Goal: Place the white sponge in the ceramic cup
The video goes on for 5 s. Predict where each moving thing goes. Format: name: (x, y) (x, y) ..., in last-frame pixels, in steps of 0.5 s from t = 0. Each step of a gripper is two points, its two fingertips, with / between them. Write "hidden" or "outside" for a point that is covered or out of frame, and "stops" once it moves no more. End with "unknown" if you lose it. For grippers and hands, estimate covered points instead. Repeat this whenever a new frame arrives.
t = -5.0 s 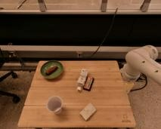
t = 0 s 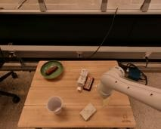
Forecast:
robot's right gripper: (102, 107)/(93, 91) (101, 108)/(91, 92) (100, 109)/(88, 94) (98, 108)/(86, 94) (97, 108)/(84, 95) (97, 112)/(84, 98) (96, 117)/(84, 102) (94, 119)/(82, 105) (90, 117)/(84, 110) (88, 114)/(87, 112) (91, 116)/(85, 109)

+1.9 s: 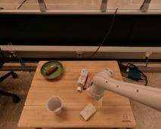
white sponge: (88, 112) (88, 112) (88, 112) (88, 112) (88, 112) (89, 112) (89, 111) (88, 108) (88, 104) (87, 100) (87, 97)
robot's right gripper: (97, 108)/(84, 95) (97, 110)/(84, 97) (96, 116)/(84, 102) (95, 119)/(82, 104) (90, 118)/(83, 109) (87, 114)/(86, 113) (91, 117)/(85, 110) (90, 114)/(87, 110) (91, 111)/(88, 108) (91, 108)/(88, 104) (91, 103)/(88, 100)

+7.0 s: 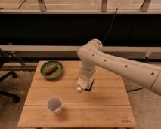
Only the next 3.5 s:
white sponge: (85, 81) (79, 82) (74, 82) (67, 88) (60, 95) (53, 102) stops
robot's right gripper: (85, 83)/(83, 82) (79, 83)/(77, 82) (74, 83)/(72, 82) (69, 93)/(67, 92) (59, 100)/(57, 99) (58, 104)/(44, 100) (62, 105)/(42, 99) (58, 101)/(44, 97)

